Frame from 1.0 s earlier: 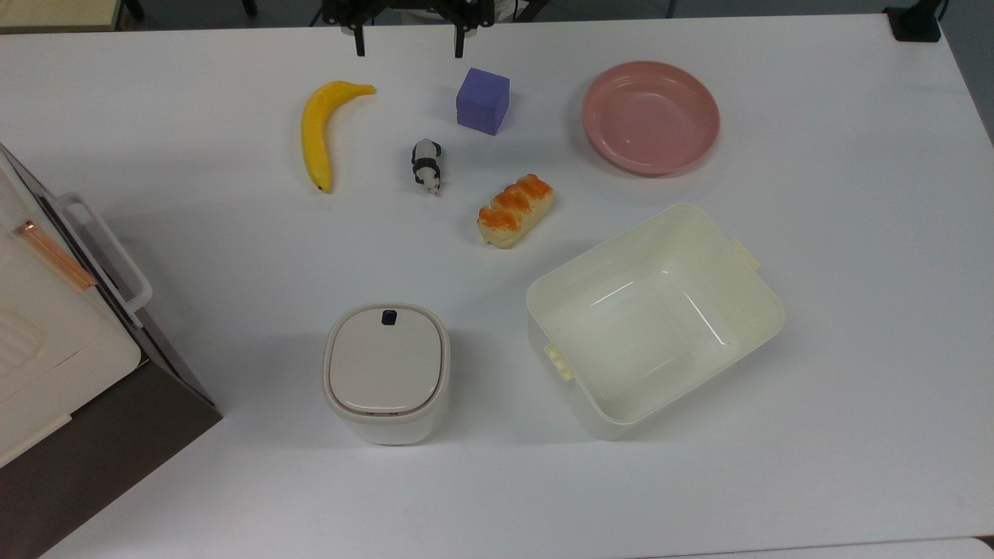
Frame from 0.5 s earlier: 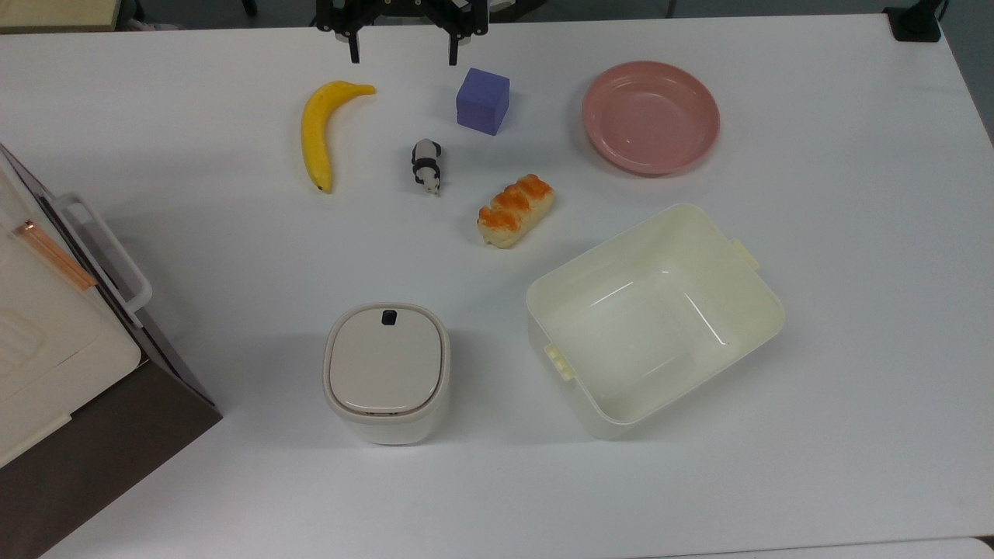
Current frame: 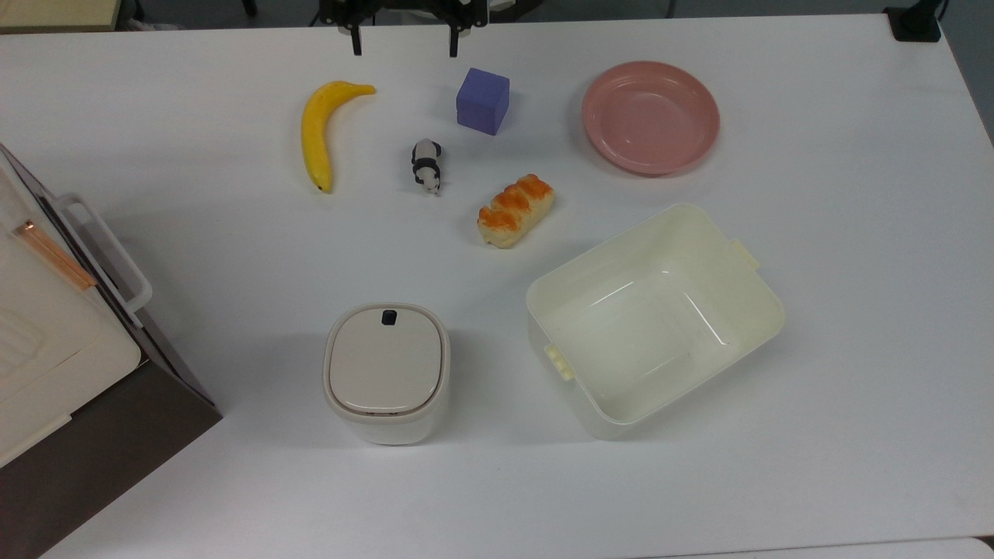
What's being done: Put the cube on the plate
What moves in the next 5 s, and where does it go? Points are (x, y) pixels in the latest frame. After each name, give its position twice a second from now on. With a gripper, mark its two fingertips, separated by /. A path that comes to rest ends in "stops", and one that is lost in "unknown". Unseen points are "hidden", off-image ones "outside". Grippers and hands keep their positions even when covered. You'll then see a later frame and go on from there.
purple cube: (483, 101) (483, 101) (483, 101) (483, 101) (483, 101) (484, 101) (499, 100) (596, 82) (623, 106) stops
gripper: (363, 50)/(449, 51) (393, 16)/(472, 13) (418, 40)/(487, 34) (436, 65)/(498, 78) (456, 84)/(514, 102) (464, 101)/(507, 114) (479, 100)/(516, 110) (588, 77)/(624, 76) (612, 90)/(665, 83) (593, 78)/(657, 75) (464, 90)/(543, 95)

